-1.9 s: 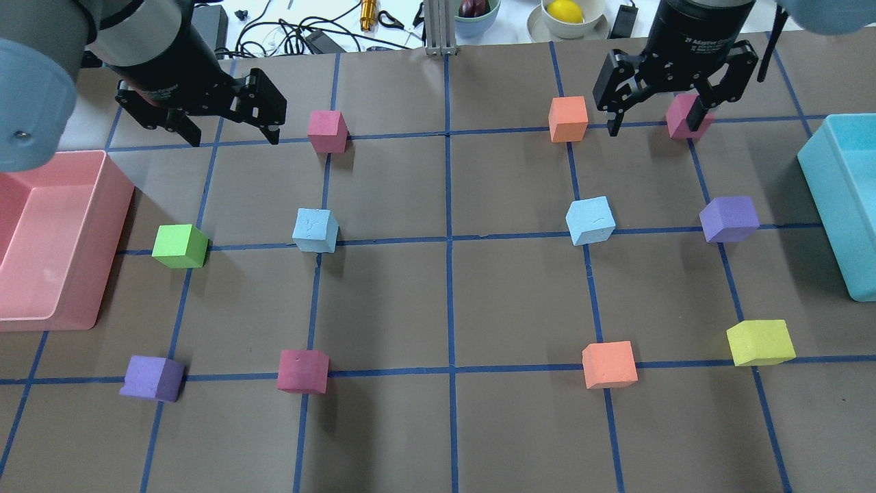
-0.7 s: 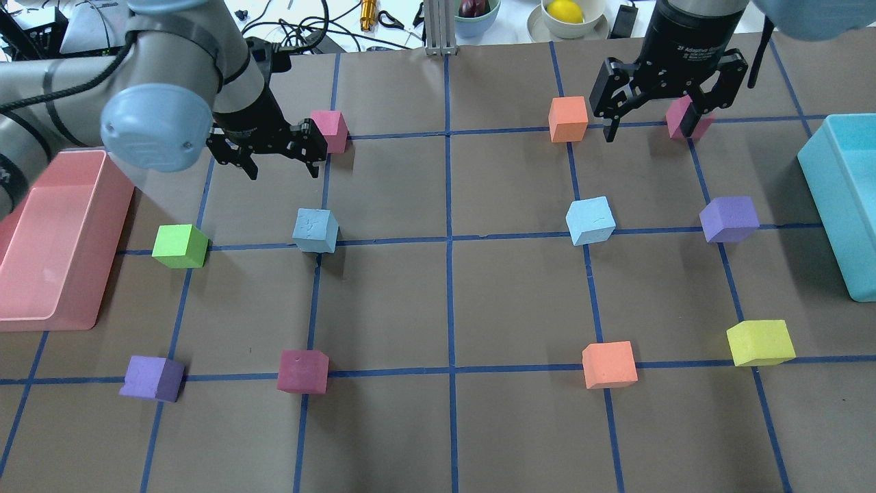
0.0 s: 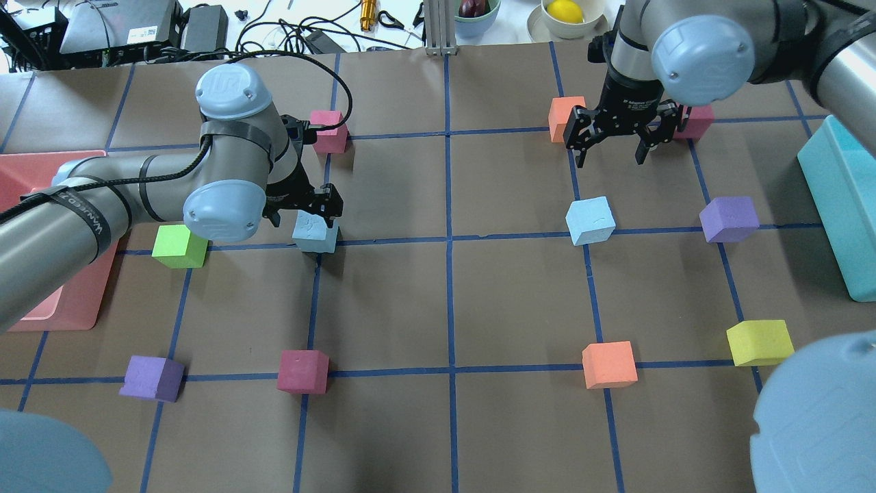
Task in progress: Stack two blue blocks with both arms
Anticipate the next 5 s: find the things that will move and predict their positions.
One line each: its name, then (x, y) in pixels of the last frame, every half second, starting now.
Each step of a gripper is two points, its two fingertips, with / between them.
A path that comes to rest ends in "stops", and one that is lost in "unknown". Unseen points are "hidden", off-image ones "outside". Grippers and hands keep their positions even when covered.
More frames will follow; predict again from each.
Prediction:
light blue block: (316, 230) (316, 230) (316, 230) (315, 233) (312, 233) (308, 222) (305, 213) (303, 210) (302, 210) (302, 210) (320, 217)
light blue block: (590, 220) (590, 220) (590, 220) (583, 216) (555, 218) (491, 263) (450, 310) (449, 319) stops
robot's left gripper: (281, 222)/(330, 223) (286, 227)/(334, 228) (292, 228)/(336, 228) (299, 227)/(335, 228) (302, 229)/(329, 229) (298, 214)/(325, 214) (295, 208)/(322, 209) (294, 205)/(321, 205) (292, 204)/(321, 204) (291, 204)/(320, 204) (307, 209)/(338, 209)
robot's right gripper: (582, 163)/(637, 160) (572, 197)/(620, 189) (570, 217)/(616, 208) (577, 220)/(608, 214) (543, 212)/(573, 211) (456, 259)/(488, 262) (439, 305)/(470, 307) (433, 314)/(465, 314) (436, 318)/(468, 317) (427, 312)/(478, 310) (450, 267)/(503, 268)

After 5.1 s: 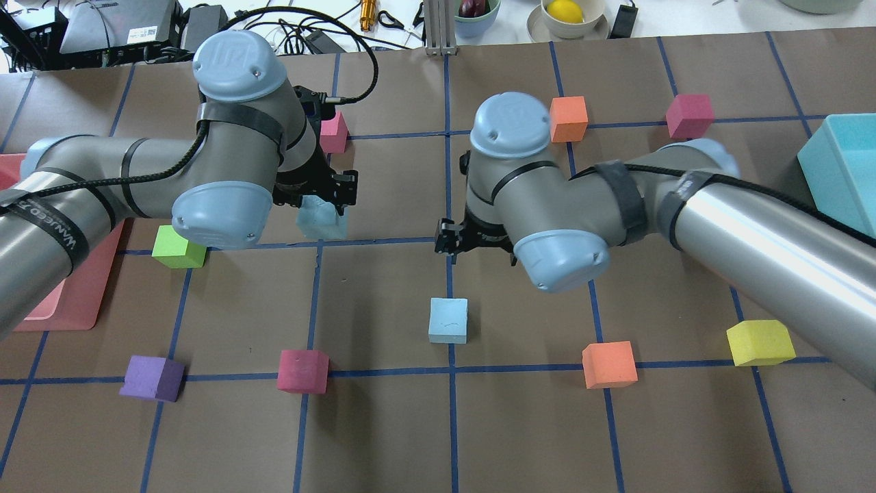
light blue block: (322, 218) (376, 241) (431, 278) (437, 292) (442, 304) (448, 313) stops
robot's left gripper: (311, 211)/(342, 211) (364, 234)/(395, 232) (415, 272)/(447, 268) (428, 290)/(459, 288) (427, 302)/(458, 301) (432, 305)/(462, 303) (434, 303)/(465, 301) (434, 306)/(465, 303) (422, 304)/(477, 299) (403, 266)/(460, 261) (295, 206)/(357, 205)
robot's right gripper: (460, 257)/(514, 259) (540, 187)/(599, 191) (578, 138)/(644, 143) (601, 131)/(672, 130) (611, 138)/(685, 137) (620, 136)/(694, 136) stops

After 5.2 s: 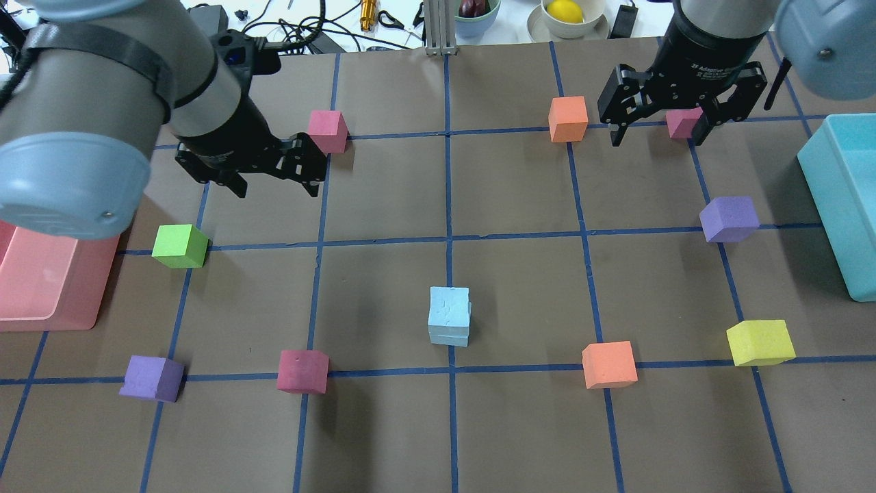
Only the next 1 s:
robot's left gripper: (252, 192)/(317, 191) (200, 151)/(271, 148) (199, 119)/(270, 114)

